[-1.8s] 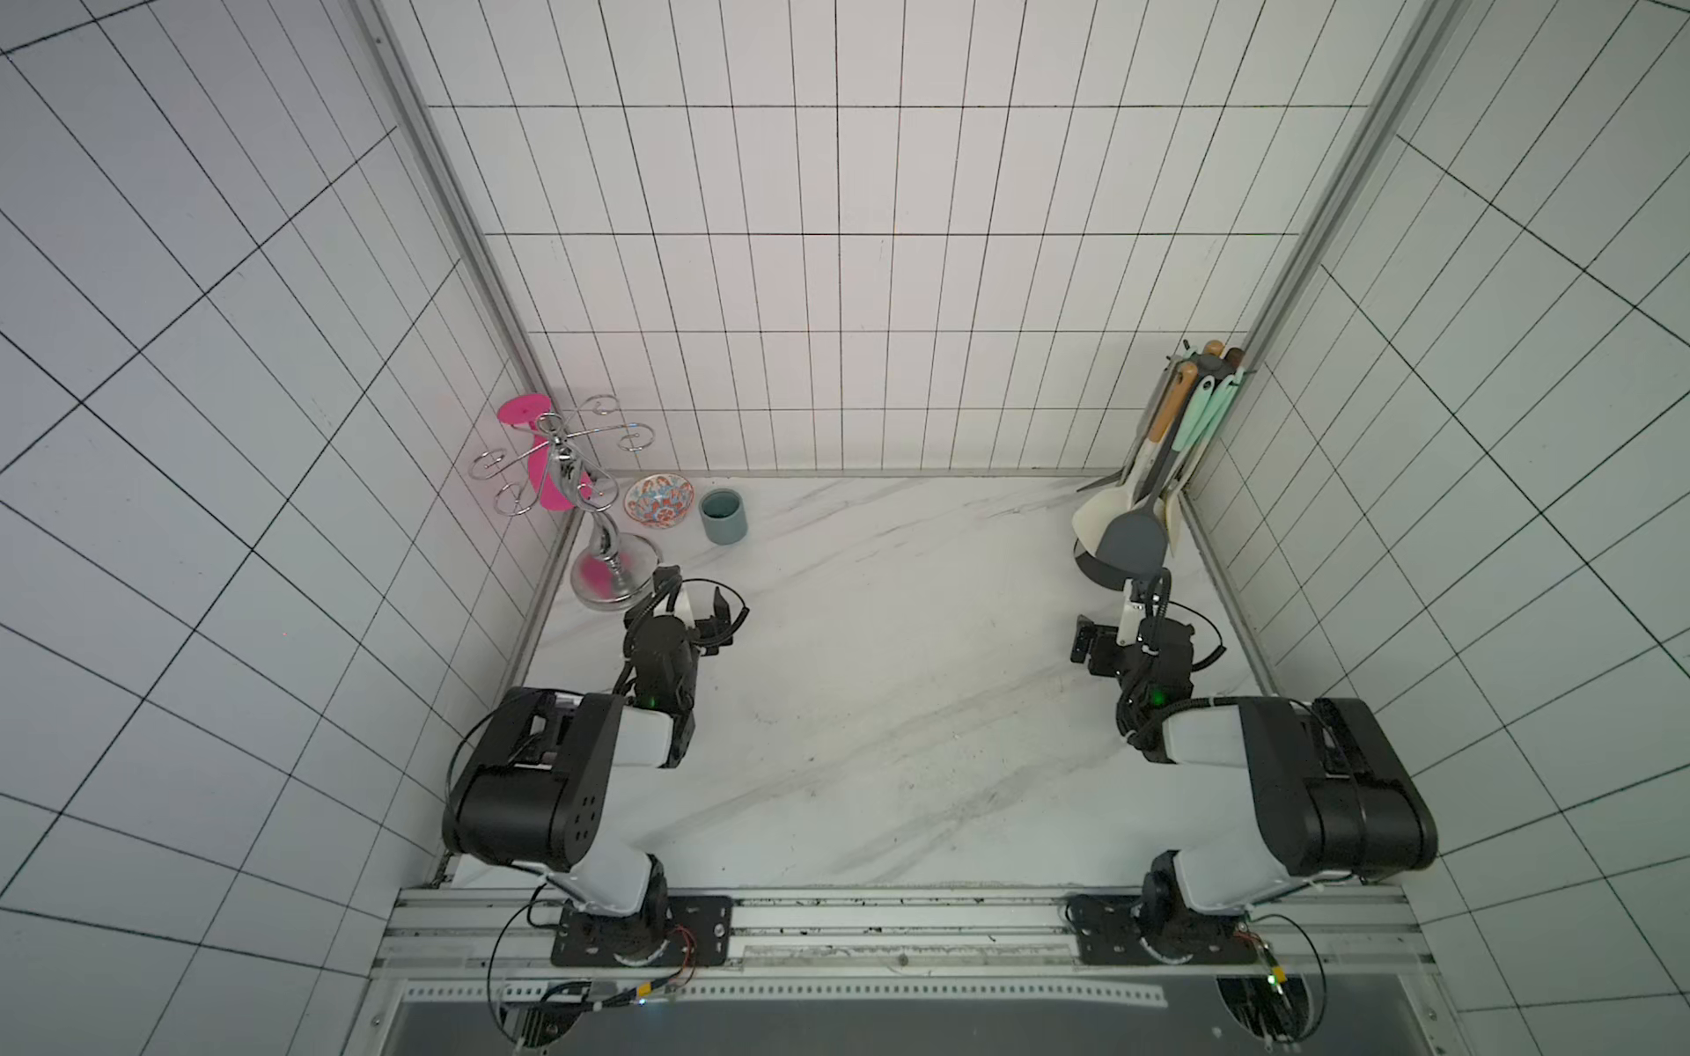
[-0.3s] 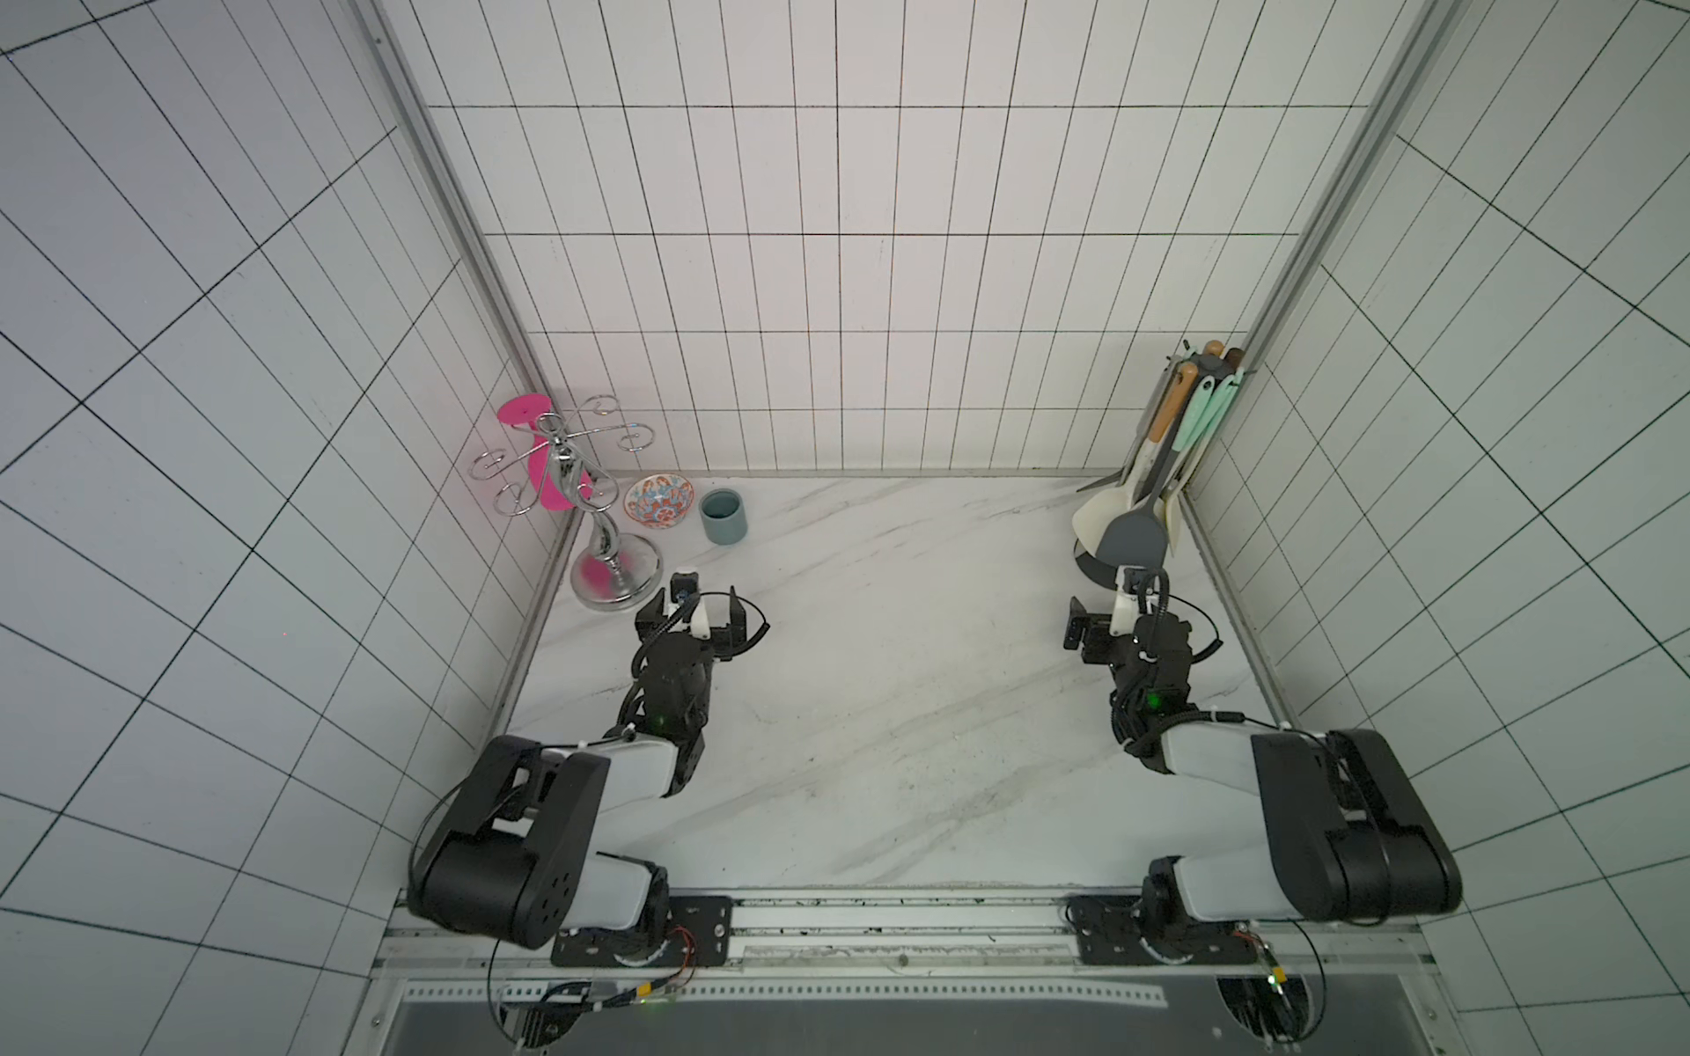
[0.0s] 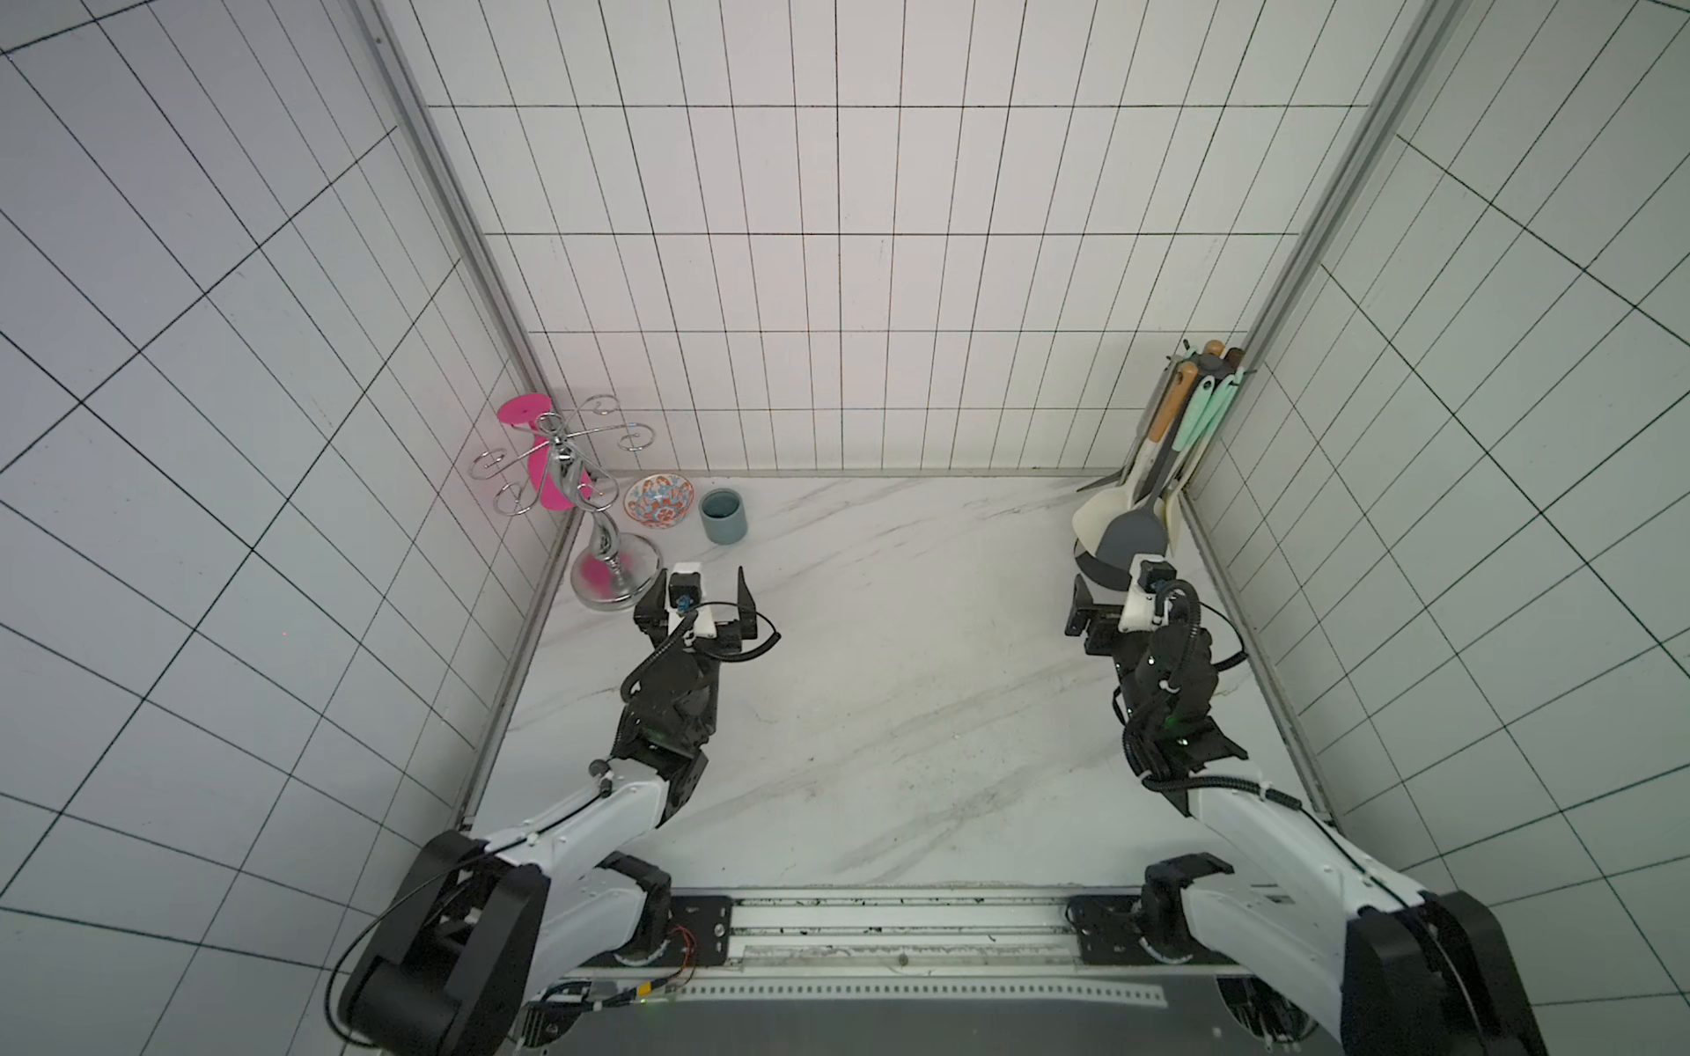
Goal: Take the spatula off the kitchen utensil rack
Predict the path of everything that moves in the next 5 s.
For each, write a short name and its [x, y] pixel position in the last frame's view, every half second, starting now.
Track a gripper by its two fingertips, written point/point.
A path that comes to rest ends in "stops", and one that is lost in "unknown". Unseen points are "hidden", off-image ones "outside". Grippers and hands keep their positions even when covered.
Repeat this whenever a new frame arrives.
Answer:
robot's left gripper: [665, 573]/[737, 571] [672, 564]/[736, 560] [693, 599]/[756, 596] [722, 608]/[776, 601] [761, 618]/[805, 615] [771, 623]/[814, 621] stops
robot's right gripper: [1080, 578]/[1155, 582] [1086, 602]/[1156, 612] [1083, 609]/[1150, 625] [1098, 602]/[1156, 624] [1153, 548]/[1193, 571] [1171, 511]/[1190, 528] [1145, 470]/[1165, 484] [1137, 471]/[1156, 482] [1154, 451]/[1177, 462] [1129, 479]/[1150, 490] [1128, 488]/[1135, 491]

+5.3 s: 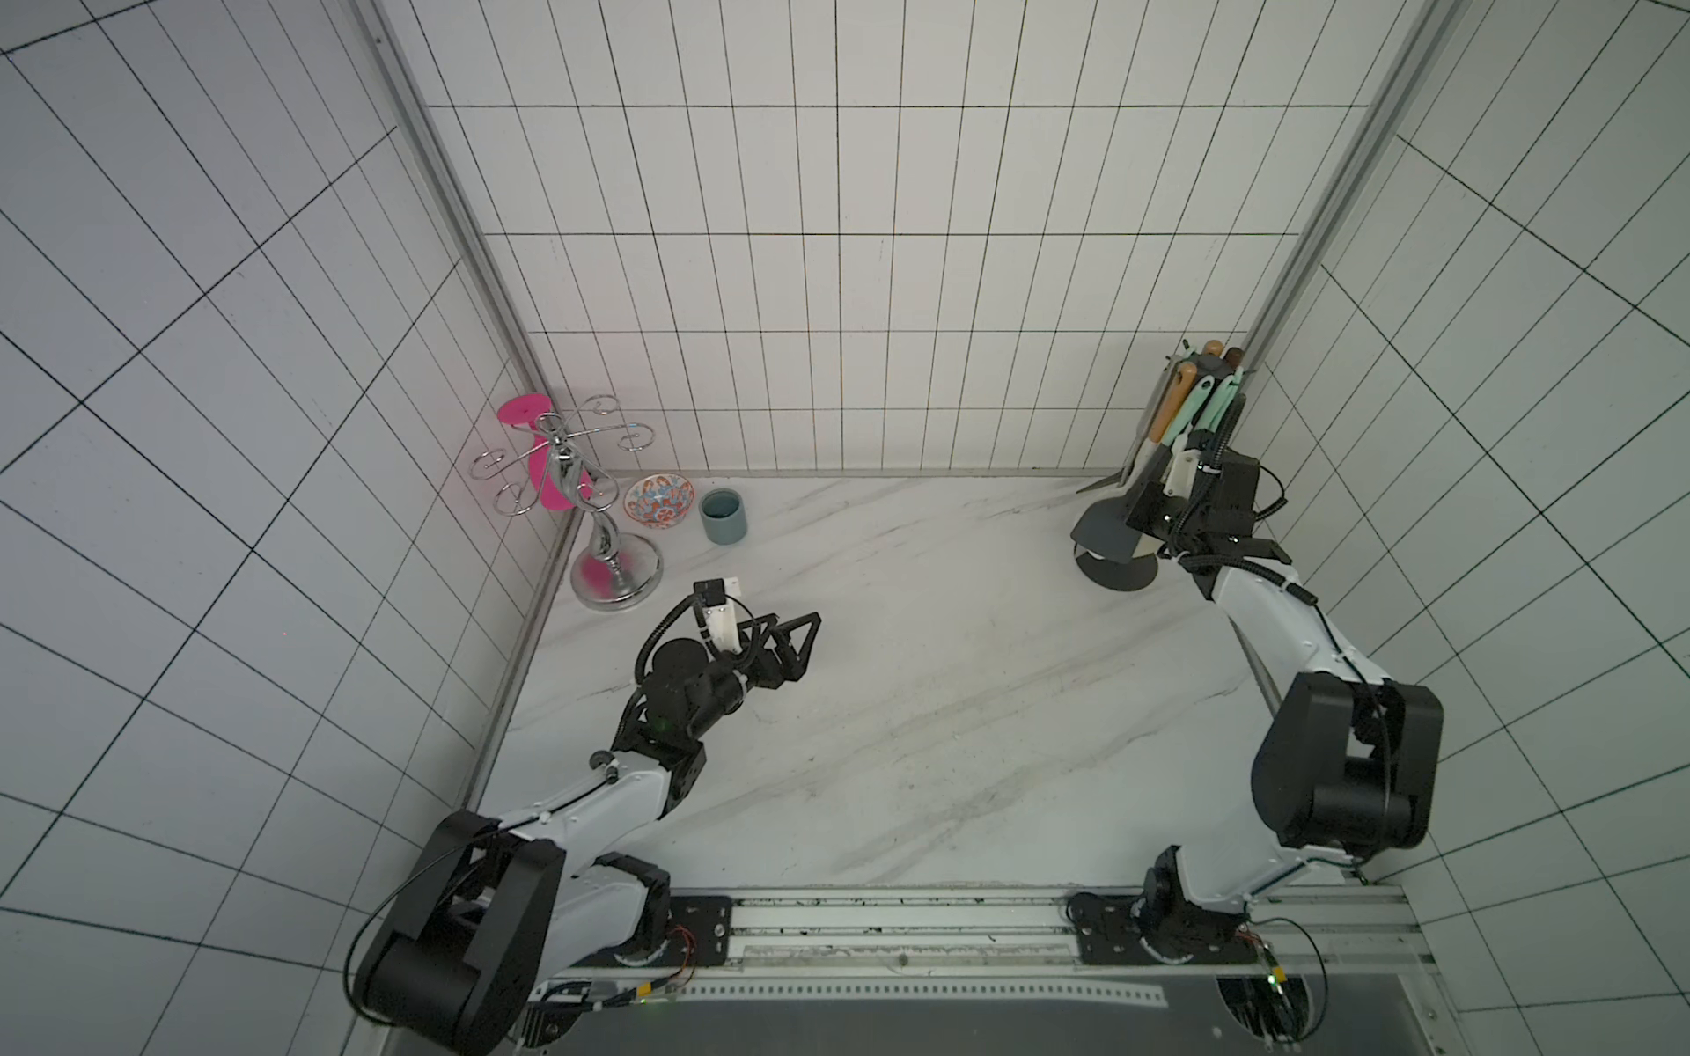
dark grey spatula with mint handle: [1143, 483] [1146, 482] [1149, 480] [1149, 478] [1149, 475] [1143, 488] [1159, 491] [1154, 516] [1155, 522] [1153, 527] [1137, 531]
cream spatula with mint handle: [1178, 475] [1179, 474] [1180, 473] [1180, 470] [1180, 470] [1183, 473] [1188, 470] [1184, 479] [1173, 483] [1156, 485] [1145, 487]
robot's left gripper: [775, 618]/[817, 618] [774, 616]/[816, 616] [773, 616]/[815, 616] [773, 616]/[815, 616] [773, 616]/[815, 616] [773, 616]/[815, 616] [773, 616]/[815, 616] [773, 616]/[815, 616] [773, 616]/[815, 616] [781, 616]/[822, 619] [867, 601]/[893, 612]
robot's right gripper: [1127, 492]/[1130, 493] [1136, 481]/[1158, 491] [1127, 479]/[1147, 487] [1133, 464]/[1155, 472] [1140, 467]/[1148, 470] [1148, 476]/[1155, 478] [1157, 478]/[1163, 480] [1153, 503]/[1158, 505] [1159, 512]/[1164, 514] stops

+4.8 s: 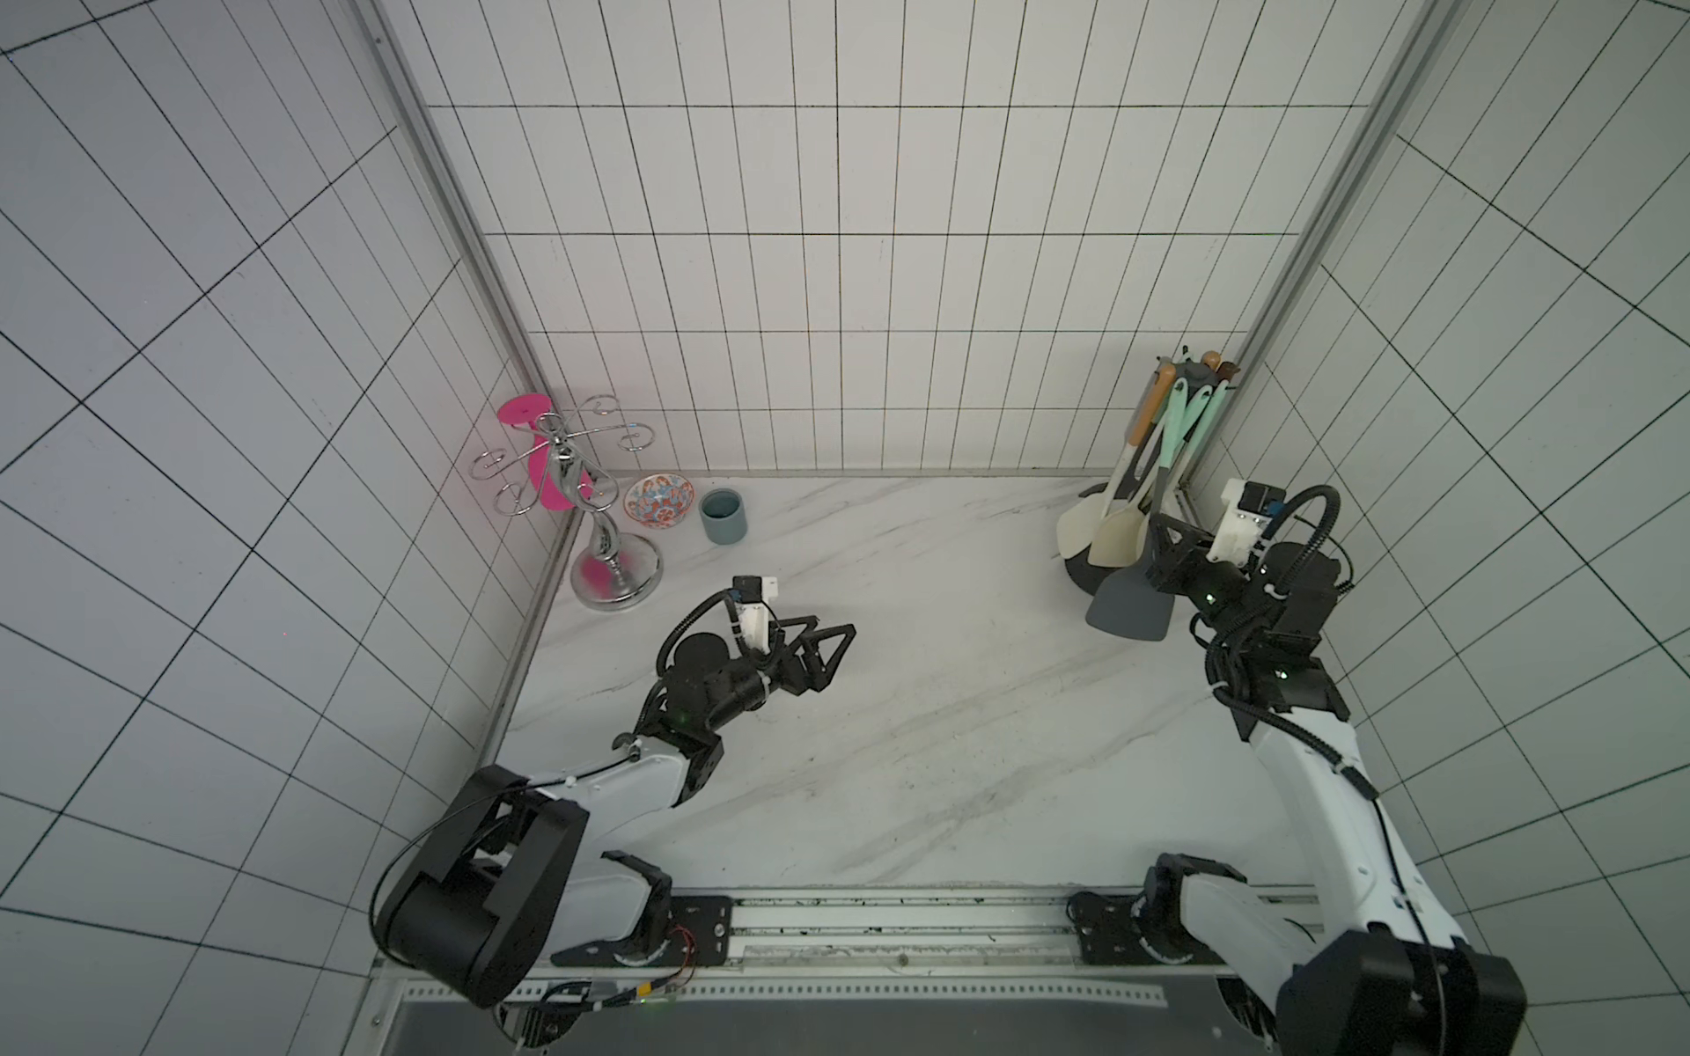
dark grey spatula with mint handle: [1149, 531] [1114, 534] [1050, 564] [942, 640] [889, 653] [897, 656] [909, 647] [912, 653] [894, 677] [828, 663] [692, 630]
robot's left gripper: [816, 620]/[852, 630] [975, 525]/[992, 541] [901, 522]/[941, 530] [790, 568]/[854, 580] [817, 558]/[877, 601] [825, 557]/[871, 605] [865, 603]/[893, 650] [881, 636]/[903, 676] [886, 684]/[891, 691] [830, 656]/[835, 661] [681, 627]/[687, 629]
robot's right gripper: [1153, 517]/[1157, 518] [1133, 521]/[1137, 522] [1048, 548]/[1051, 548] [935, 615]/[937, 614] [923, 623]/[924, 622] [937, 617]/[978, 607] [991, 626]/[1039, 635] [994, 627]/[1037, 639] [1000, 626]/[1040, 635] stops

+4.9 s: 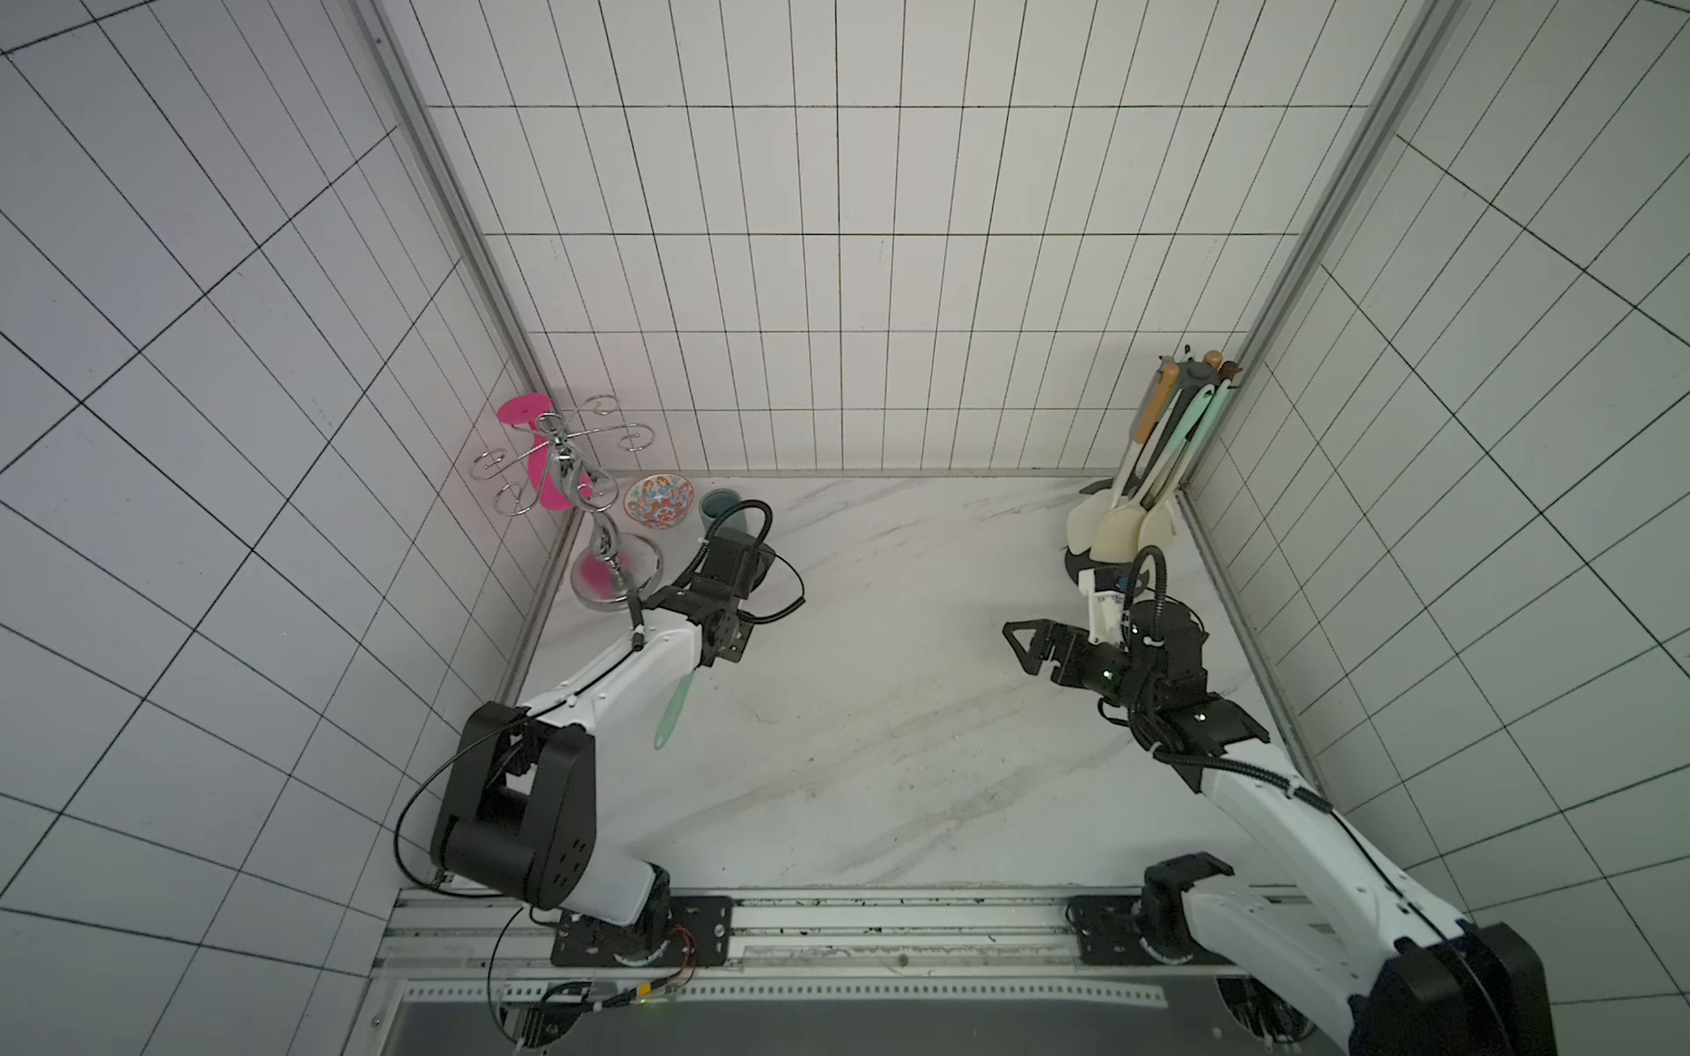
dark grey spatula with mint handle: [708, 623] [631, 657] [627, 668] [623, 679] stops
robot's left gripper: [707, 626]/[713, 629] [633, 658]/[639, 659] [630, 672]/[636, 671] [620, 678]/[626, 678] [611, 685]/[626, 685] [591, 685]/[627, 684] [561, 644]/[629, 635] [548, 560]/[623, 539] [759, 605]/[809, 603] [832, 644]/[890, 667] [851, 663]/[905, 688]
robot's right gripper: [1005, 627]/[1052, 637] [1017, 622]/[1066, 631] [1018, 623]/[1068, 632] [1018, 623]/[1068, 631] [1019, 623]/[1069, 631] [1018, 624]/[1069, 632] [1017, 625]/[1068, 632] [1021, 626]/[1074, 639] [1045, 613]/[1100, 633] [1050, 624]/[1108, 640] [1097, 574]/[1140, 593]

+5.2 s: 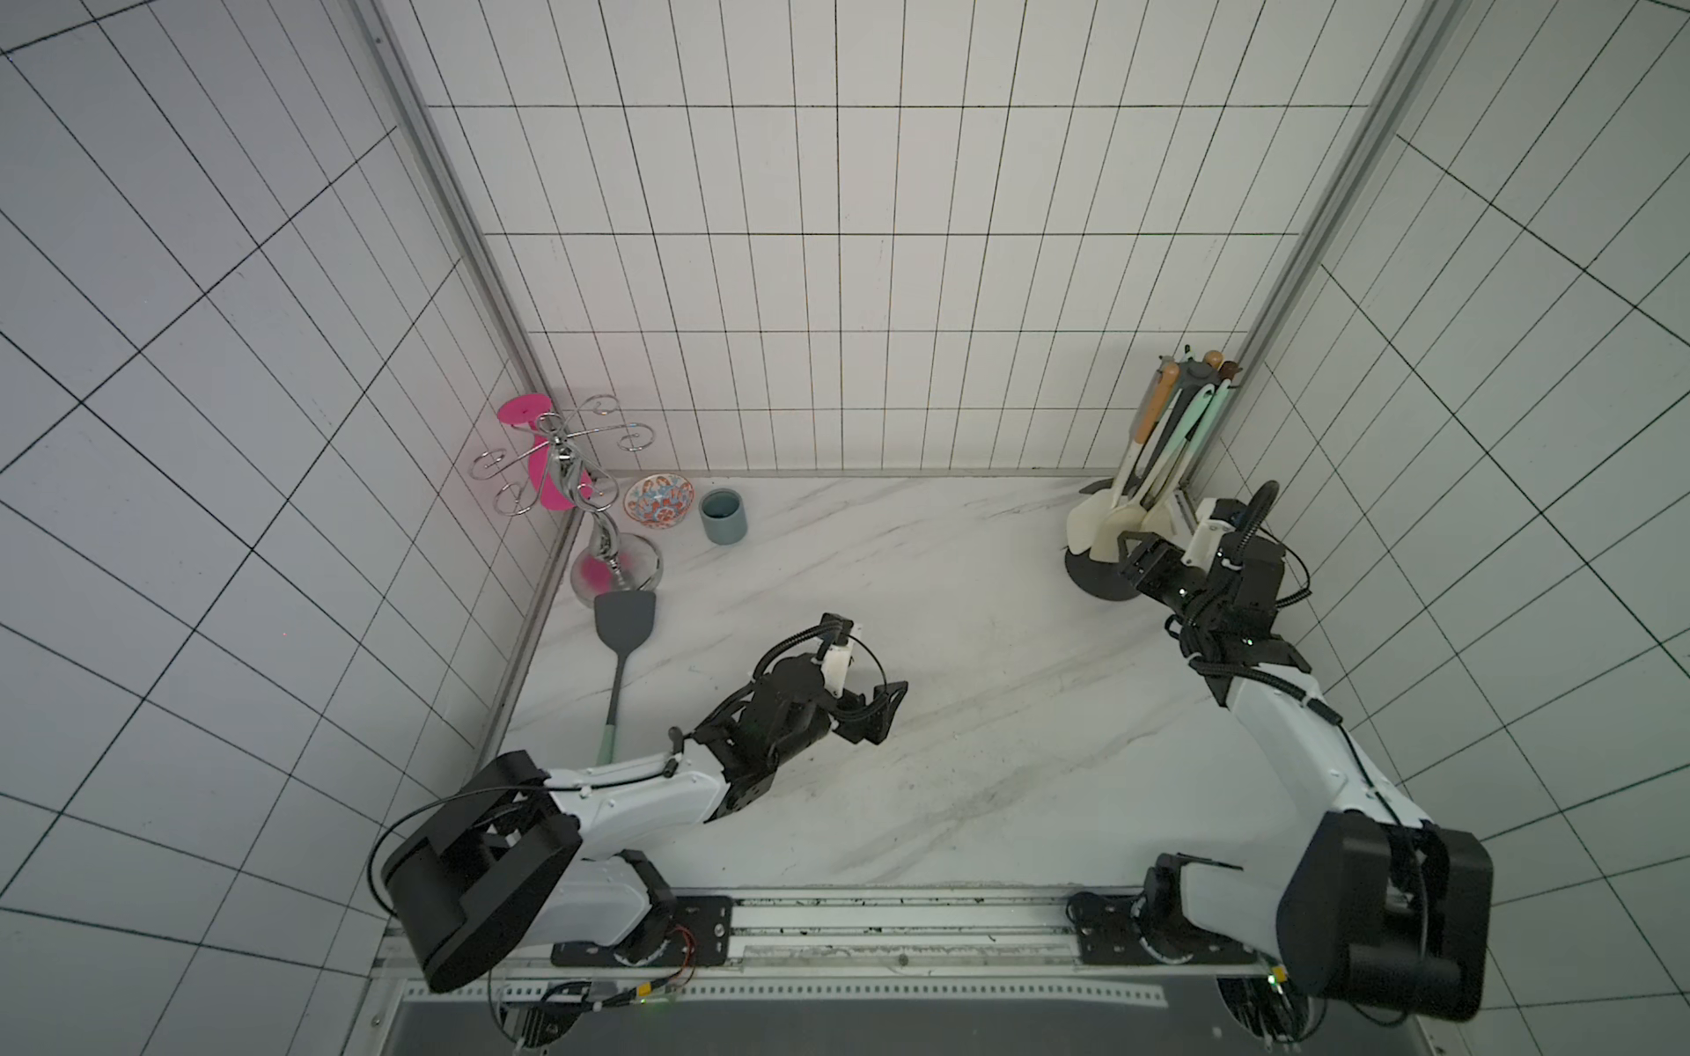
cream spatula with mint handle: [1149, 486] [1149, 486] [1145, 485] [1142, 484] [1144, 487] [1161, 509] [1175, 524] [1163, 518] [1157, 516] [1170, 524] [1142, 545]
robot's right gripper: [1120, 534]/[1155, 554] [1147, 454]/[1180, 466] [1144, 452]/[1173, 460] [1157, 441]/[1174, 445] [1162, 440]/[1171, 442] [1168, 457]/[1177, 459] [1180, 460]/[1189, 462] [1159, 457]/[1167, 459] [1158, 449]/[1165, 450] [1184, 464]/[1193, 465] [1193, 461]/[1202, 462]

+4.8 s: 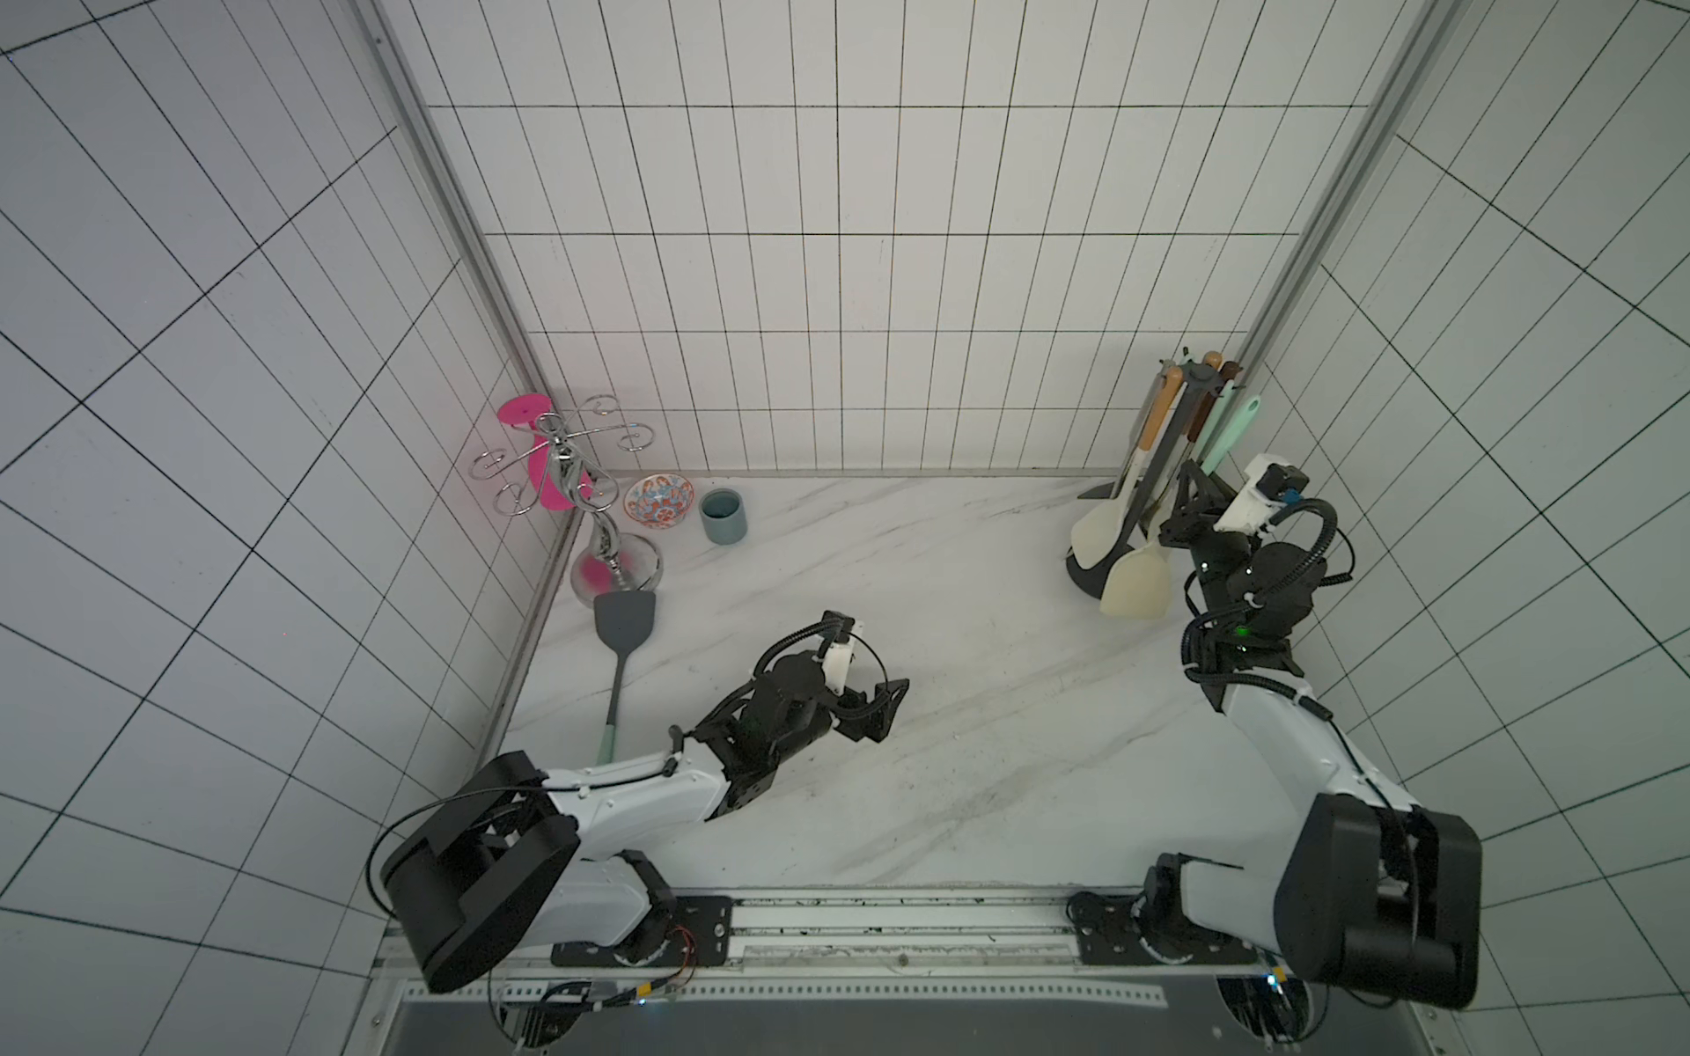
cream spatula with mint handle: [1170, 523] [1101, 578] [1033, 642] [983, 716] [984, 722] [980, 731] [955, 705] [939, 675] [935, 642] [982, 664] [984, 666]
robot's left gripper: [852, 658]/[906, 684] [847, 652]/[902, 678] [838, 642]/[891, 668] [837, 645]/[861, 653] [872, 654]/[873, 654] [871, 654]/[872, 654] [842, 654]/[844, 654] [823, 640]/[826, 641] [830, 660]/[832, 661] [868, 644]/[906, 673] [930, 689]/[972, 734]
robot's right gripper: [1189, 462]/[1198, 463] [1116, 483]/[1126, 482] [971, 596]/[978, 589] [914, 690]/[918, 681] [910, 699]/[913, 689] [901, 695]/[930, 648] [894, 660]/[945, 675] [897, 666]/[932, 718] [921, 643]/[923, 646] [986, 657]/[991, 662] [982, 653]/[987, 658]

